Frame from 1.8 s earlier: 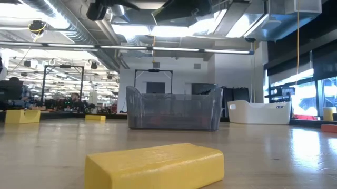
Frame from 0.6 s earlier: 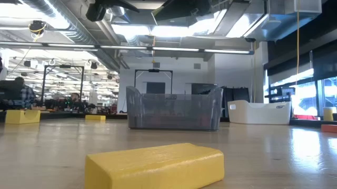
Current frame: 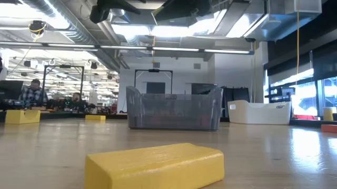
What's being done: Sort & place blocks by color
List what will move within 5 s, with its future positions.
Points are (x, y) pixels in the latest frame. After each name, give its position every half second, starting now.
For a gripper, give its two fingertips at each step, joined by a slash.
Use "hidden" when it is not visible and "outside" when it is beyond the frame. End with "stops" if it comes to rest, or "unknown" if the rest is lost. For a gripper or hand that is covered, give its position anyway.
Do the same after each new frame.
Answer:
robot's left gripper: (142, 12)/(146, 3) (141, 11)/(145, 1) (141, 10)/outside (138, 2)/outside outside outside (128, 0)/outside (130, 2)/outside (131, 3)/outside (133, 3)/outside (142, 14)/outside

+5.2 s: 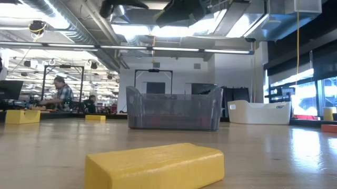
robot's left gripper: (150, 9)/outside (156, 23)/(165, 10) (154, 17)/(163, 5) (157, 22)/(166, 10) (158, 21)/(167, 9) (160, 24)/(169, 12) (162, 22)/(168, 14) (162, 22)/(168, 14) (162, 21)/(168, 13) stops
robot's right gripper: (158, 23)/(158, 21) (158, 23)/(157, 20) (158, 22)/(157, 20) (158, 23)/(157, 21) (158, 22)/(157, 20) (157, 22)/(157, 20) (158, 23)/(158, 20) (160, 23)/(160, 20) (163, 17)/(163, 14) stops

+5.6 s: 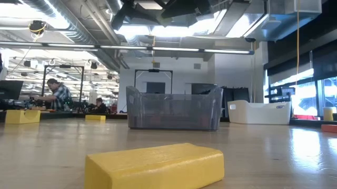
robot's left gripper: (163, 20)/(169, 12) (153, 16)/(159, 9) (124, 8)/outside outside outside outside outside outside (46, 31)/(58, 18) (16, 51)/(37, 52) (13, 72)/(33, 76)
robot's right gripper: (163, 17)/(163, 13) (169, 12)/(168, 8) outside (192, 9)/(191, 6) (193, 3)/(188, 4) outside outside (207, 5)/(197, 13) (207, 15)/(200, 24) stops

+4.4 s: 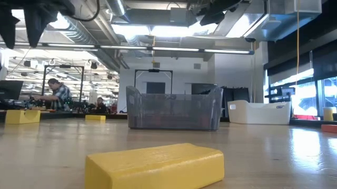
yellow arch block: (23, 117) (23, 117) (23, 117) (23, 112) (23, 104) (27, 105) (33, 112) (38, 118) (38, 118) (38, 118) (30, 117)
robot's left gripper: (12, 48)/(33, 48) (17, 66)/(37, 69) (15, 95)/(35, 98) (10, 105)/(30, 109) (29, 114)/(49, 116) (51, 92)/(67, 94) (43, 84)/(55, 87) (31, 95)/(41, 101) (35, 101)/(42, 109) (32, 115)/(40, 122) (33, 123)/(34, 124)

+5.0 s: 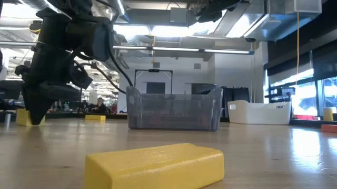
yellow arch block: (30, 117) (59, 109) (93, 70) (119, 50) (151, 34) (157, 60) (157, 88) (156, 106) (156, 109) (157, 112) (157, 115)
robot's left gripper: (33, 123)/(34, 124) (61, 111)/(62, 111) (94, 71)/(95, 71) (124, 46)/(125, 46) (158, 29)/(159, 28) (155, 44)/(155, 42) (153, 99)/(153, 99) (155, 113)/(155, 112) (155, 112)/(155, 112) (155, 111)/(156, 110) (152, 65)/(155, 64)
robot's right gripper: (206, 14)/(199, 22) (217, 18)/(207, 26) (223, 20)/(213, 29) (239, 14)/(231, 23) (244, 22)/(239, 30) (245, 17)/(239, 27) (243, 12)/(236, 23) stops

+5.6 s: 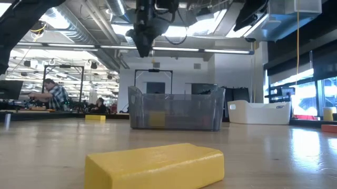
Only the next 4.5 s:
red block: (206, 121) (206, 121) (206, 121) (206, 121) (207, 118) (215, 110) (233, 106) (250, 103) hidden hidden
robot's left gripper: (142, 57)/(145, 57) (137, 60)/(139, 60) (133, 57)/(136, 56) (134, 57)/(136, 56) (134, 57)/(136, 56) (139, 55)/(140, 54) (141, 55)/(142, 54) (142, 55)/(143, 54) (142, 55)/(143, 54) (143, 62)/(144, 60)
robot's right gripper: (236, 24)/(233, 32) (212, 69)/(208, 70) (211, 108)/(206, 106) (208, 118)/(202, 115) (206, 118)/(206, 118) (212, 98)/(211, 98) (236, 87)/(236, 87) (249, 98)/(249, 98) (247, 107)/(248, 107) (248, 102)/(249, 103)

